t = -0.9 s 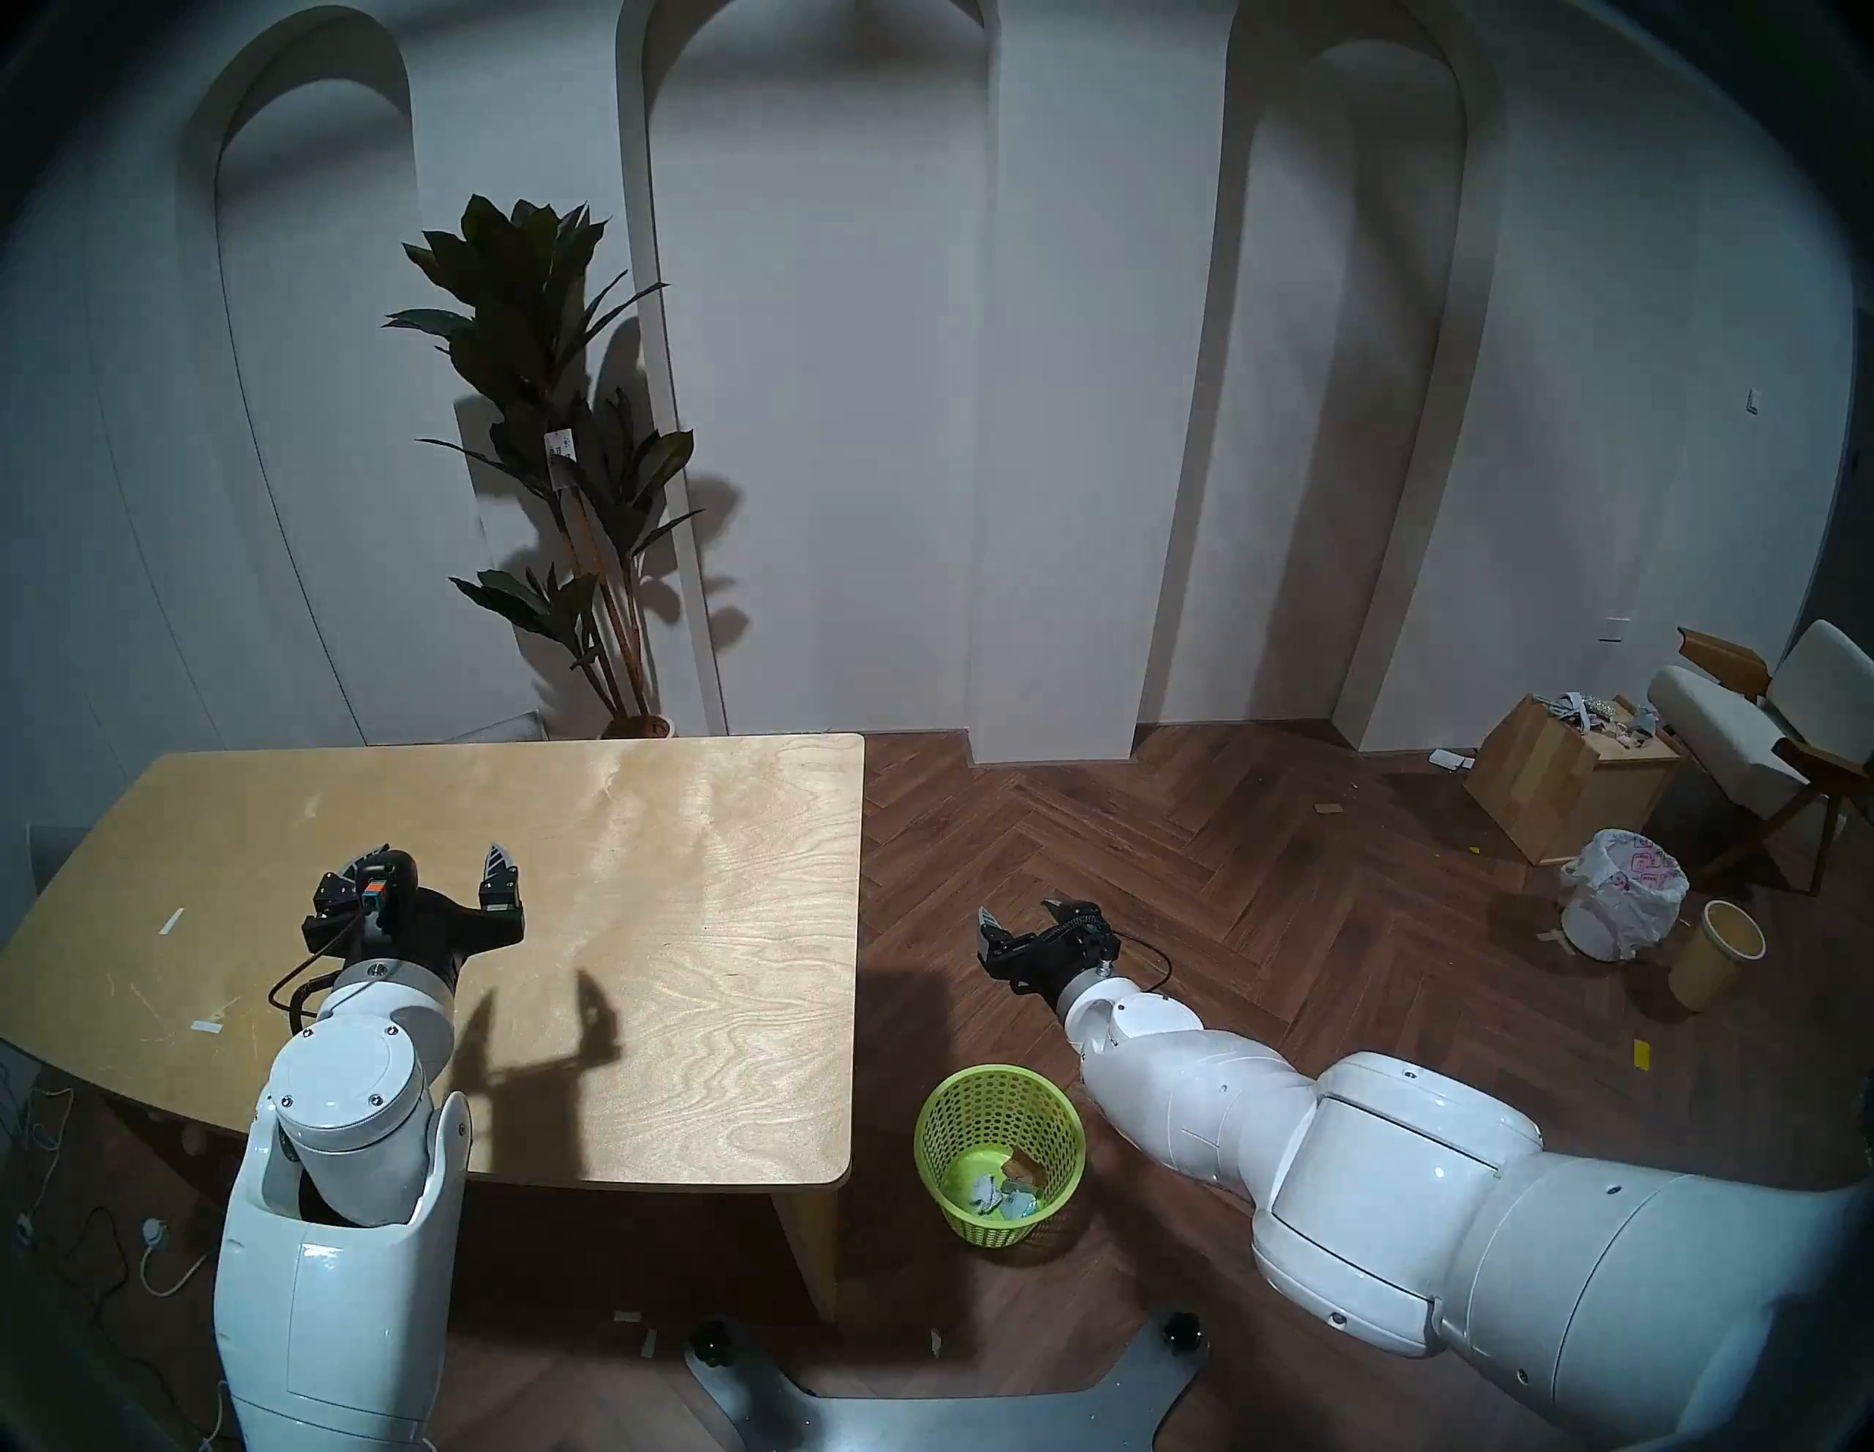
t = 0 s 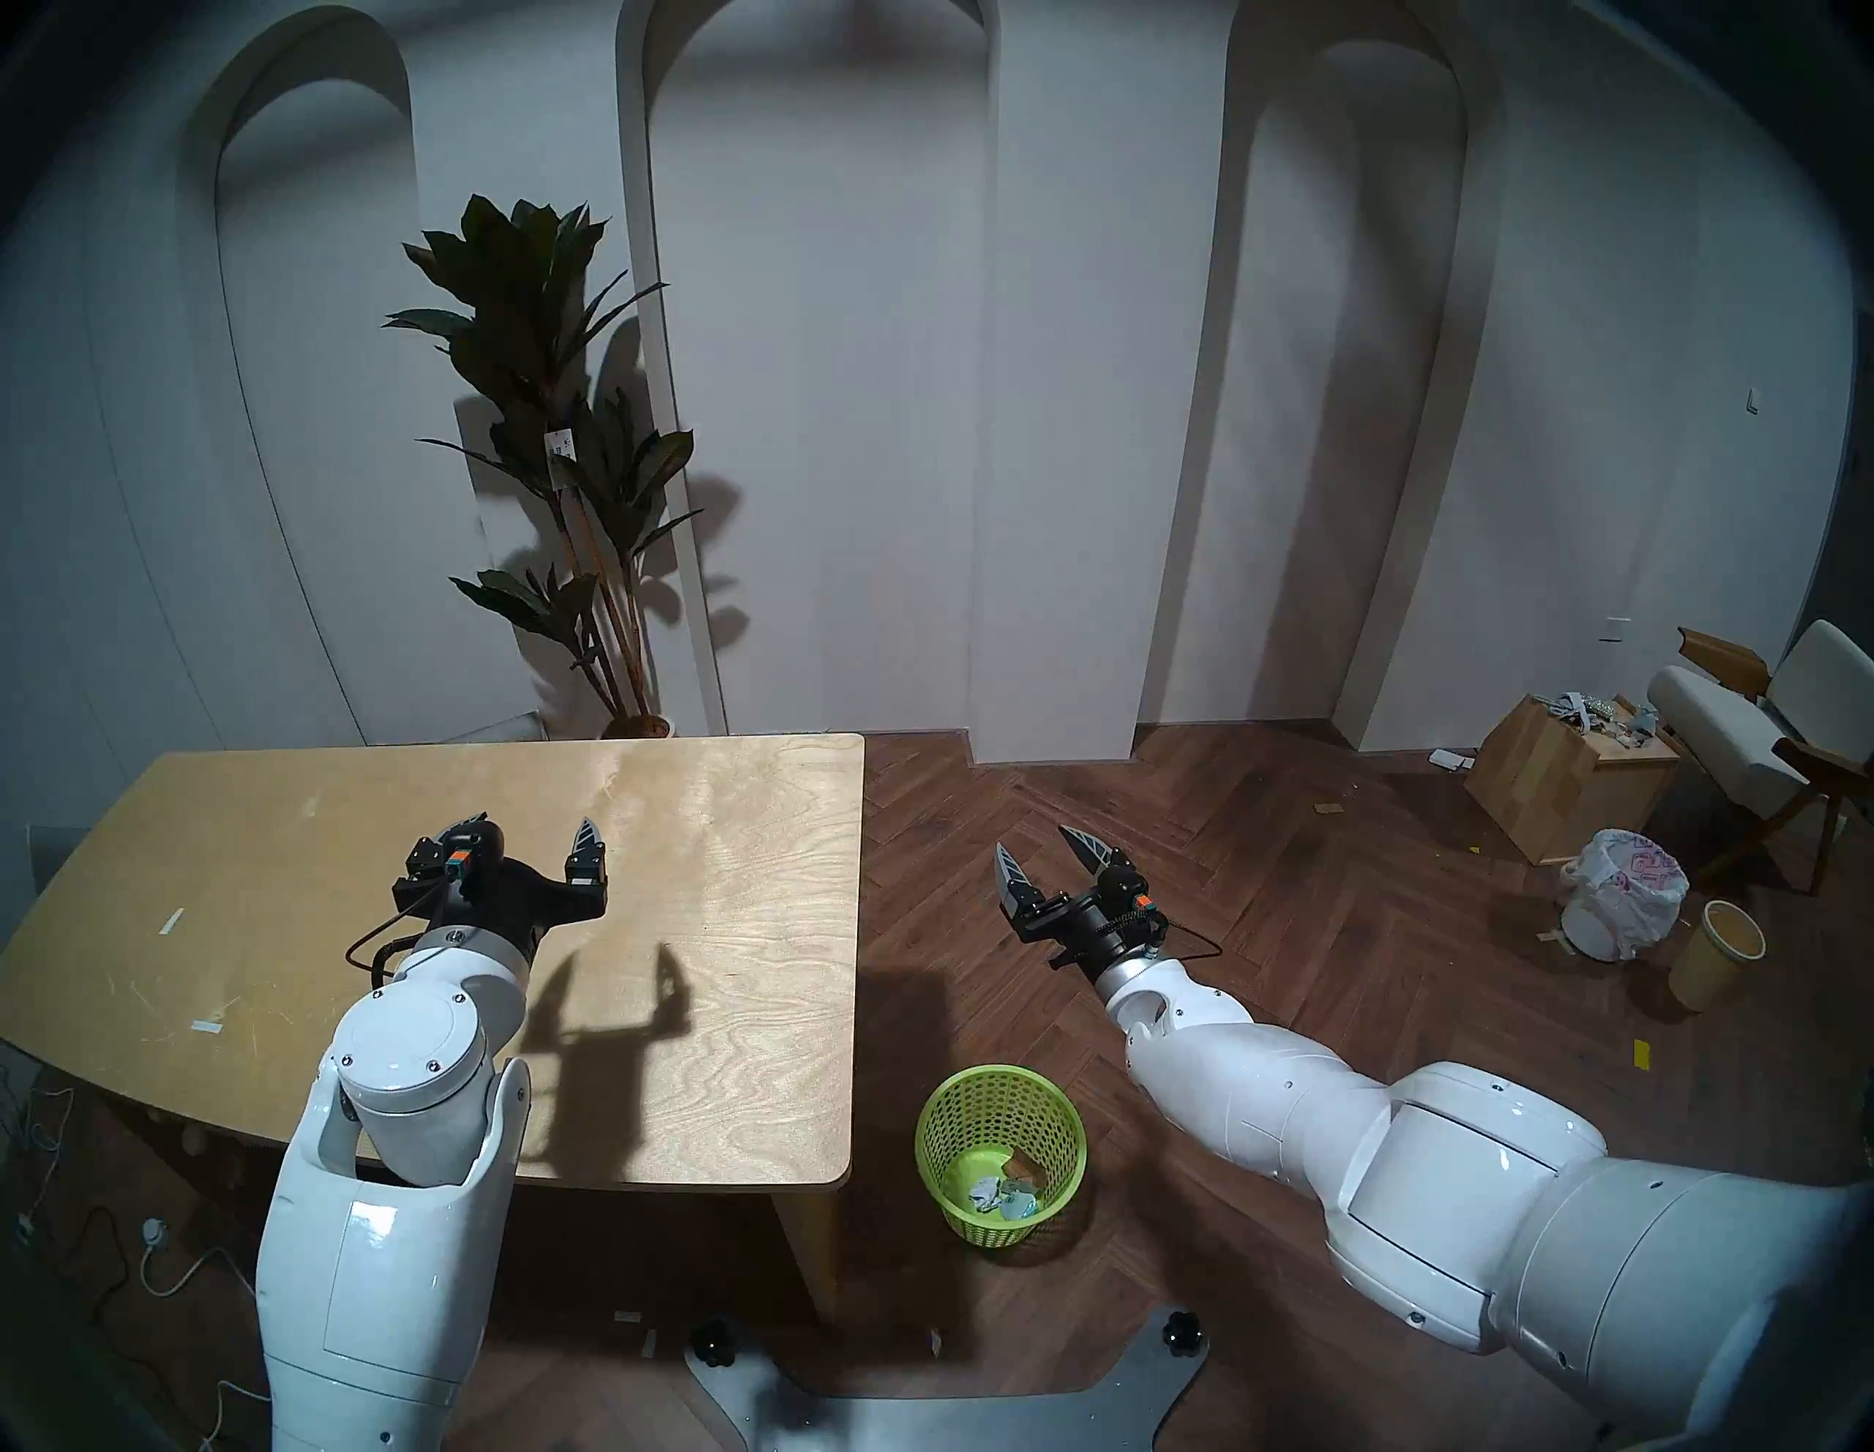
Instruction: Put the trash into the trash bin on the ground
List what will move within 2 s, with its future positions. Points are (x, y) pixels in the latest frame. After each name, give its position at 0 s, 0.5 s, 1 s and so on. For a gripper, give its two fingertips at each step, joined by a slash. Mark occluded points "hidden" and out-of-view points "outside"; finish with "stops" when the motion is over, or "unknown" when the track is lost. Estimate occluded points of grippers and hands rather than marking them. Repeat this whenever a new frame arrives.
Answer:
robot's left gripper: (472, 826)/(570, 828) (518, 794)/(612, 800) (580, 788)/(667, 798) (627, 768)/(711, 782) (650, 755)/(731, 771)
robot's right gripper: (1046, 829)/(987, 846) (1037, 828)/(976, 845) (1076, 806)/(1015, 819) (1112, 789)/(1051, 797) (1125, 780)/(1064, 785)

